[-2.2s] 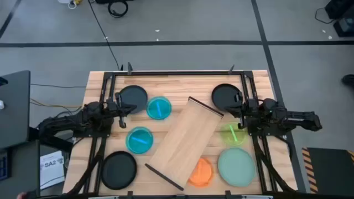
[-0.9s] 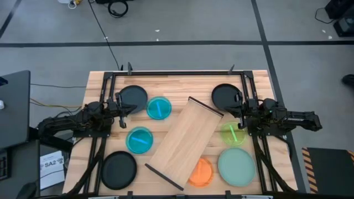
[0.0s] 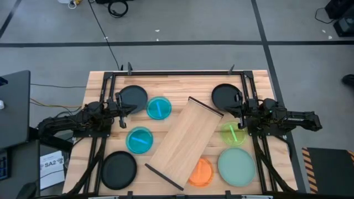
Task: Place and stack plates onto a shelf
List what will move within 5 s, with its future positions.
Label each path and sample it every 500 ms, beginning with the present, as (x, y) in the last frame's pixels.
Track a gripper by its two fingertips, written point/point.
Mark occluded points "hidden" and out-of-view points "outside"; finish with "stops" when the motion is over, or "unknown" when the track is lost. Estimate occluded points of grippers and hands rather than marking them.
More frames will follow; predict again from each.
robot's right gripper: (224, 107)/(224, 107) (224, 108)/(223, 104) (223, 106)/(224, 96) (224, 108)/(224, 97) (229, 101)/(230, 91) (231, 106)/(234, 96) (233, 117)/(236, 106) (234, 121)/(237, 111) (234, 124)/(236, 113) (233, 126)/(236, 115) (232, 121)/(237, 111)

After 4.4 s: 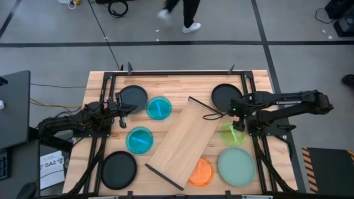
robot's right gripper: (233, 126)/(235, 115) (232, 122)/(236, 112) (233, 115)/(239, 107) (230, 102)/(240, 97) (233, 94)/(244, 91) (234, 98)/(245, 95) (234, 99)/(244, 97) (236, 98)/(241, 97) (238, 97)/(240, 96) (238, 96)/(239, 96) (237, 93)/(238, 93)

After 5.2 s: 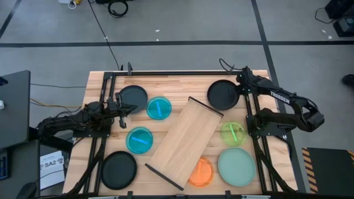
black plate: (223, 95) (223, 83) (221, 78) (217, 73) (211, 80) (208, 102) (203, 118) (199, 123) (198, 125) stops
robot's right gripper: (237, 91)/(238, 90) (238, 81)/(238, 81) (237, 77)/(238, 77) (232, 73)/(233, 73) (221, 77)/(221, 77) (214, 95)/(214, 95) (208, 108)/(208, 107) (204, 110)/(205, 110) stops

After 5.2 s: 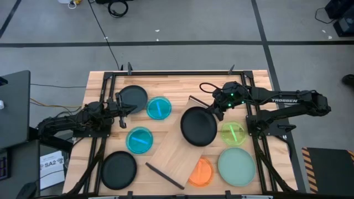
robot's right gripper: (205, 111)/(205, 110) (204, 111)/(205, 109) (202, 108)/(202, 106) (203, 112)/(203, 110) (212, 109)/(211, 106) (229, 99)/(229, 96) (241, 105)/(242, 102) (237, 114)/(237, 111) (232, 116)/(232, 113) stops

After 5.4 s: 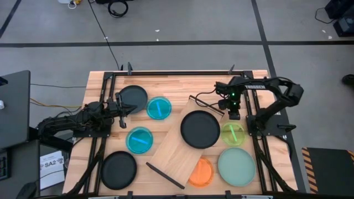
translucent green plate: (233, 134) (233, 134) (233, 134) (233, 134) (234, 134) (234, 132) (232, 123) (227, 110) (214, 99) (202, 89) (191, 87)
robot's right gripper: (232, 120)/(232, 118) (232, 122)/(232, 120) (231, 121)/(231, 119) (233, 123)/(233, 121) (233, 122)/(233, 122) (235, 121)/(235, 121) (233, 111)/(233, 111) (231, 93)/(231, 93) (227, 67)/(227, 66) (215, 58)/(215, 58) (201, 79)/(201, 79)

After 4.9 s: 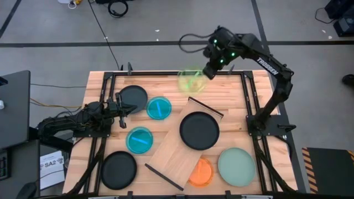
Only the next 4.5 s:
translucent green plate: (192, 81) (185, 110) (180, 137) (176, 154) (176, 159) (176, 161) (176, 161) (178, 160) (178, 160) (180, 163)
robot's right gripper: (203, 73)/(203, 73) (196, 100)/(196, 100) (189, 128)/(189, 128) (185, 142)/(185, 142) (184, 145)/(184, 145) (184, 148)/(184, 148) (184, 148)/(184, 147) (185, 147)/(185, 146) stops

